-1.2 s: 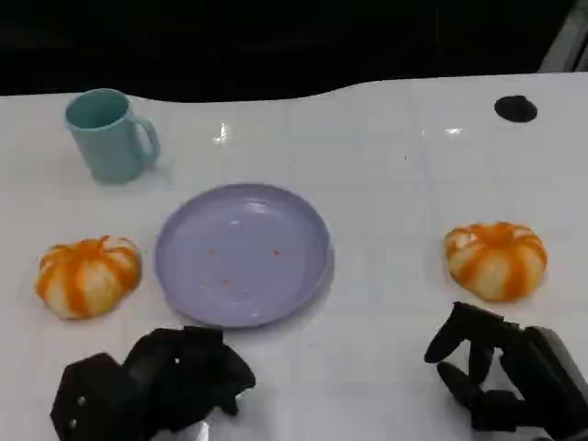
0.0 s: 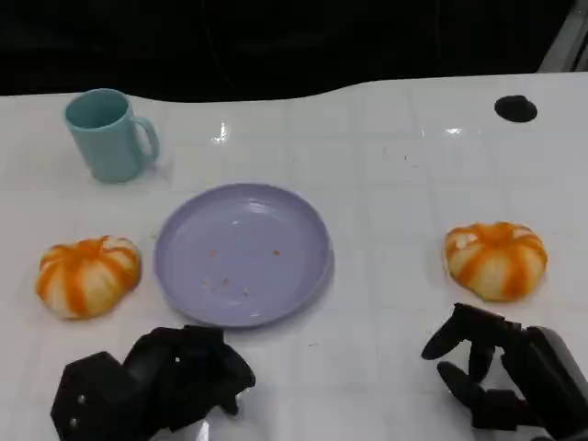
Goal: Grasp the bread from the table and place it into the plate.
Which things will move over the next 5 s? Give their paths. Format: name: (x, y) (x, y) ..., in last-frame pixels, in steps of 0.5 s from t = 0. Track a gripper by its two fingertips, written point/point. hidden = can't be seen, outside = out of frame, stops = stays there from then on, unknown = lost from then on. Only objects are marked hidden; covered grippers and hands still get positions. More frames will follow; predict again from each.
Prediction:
orange-striped bread bun: (496, 261) (496, 261) (496, 261) (496, 261) (496, 261) (496, 262) (499, 261) (493, 251) (453, 237) (390, 236) (328, 236)
right gripper: (439, 365)/(424, 356) (447, 342)/(434, 286) (455, 322)/(443, 228) (463, 313)/(447, 217) (471, 304)/(451, 212) (483, 297)/(461, 228) (489, 291)/(470, 241) (477, 281)/(468, 240) (438, 272)/(433, 231) (381, 272)/(372, 230) (323, 271)/(311, 229)

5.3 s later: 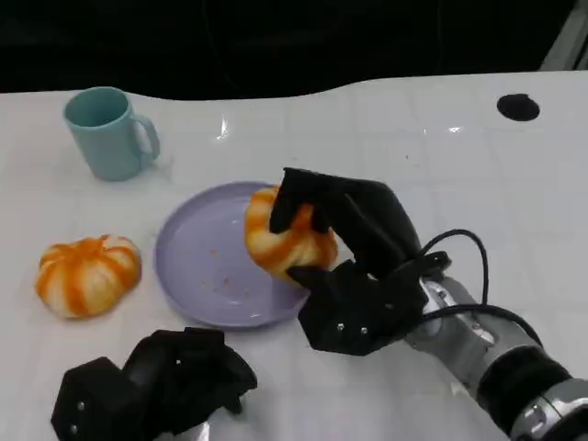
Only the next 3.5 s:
orange-striped bread bun: (290, 235) (239, 260) (228, 274) stops
left gripper: (238, 411)/(254, 384) (239, 418)/(258, 389) (241, 418)/(259, 391) (243, 420)/(261, 393) (245, 421)/(263, 394) (240, 423)/(257, 394) (233, 423)/(253, 392) (230, 420)/(250, 390)
right gripper: (288, 271)/(274, 229) (257, 269)/(226, 200) (261, 278)/(231, 186) (327, 304)/(297, 215) (394, 329)/(370, 285) (432, 361)/(415, 358) (441, 363)/(425, 360) (443, 362)/(427, 359)

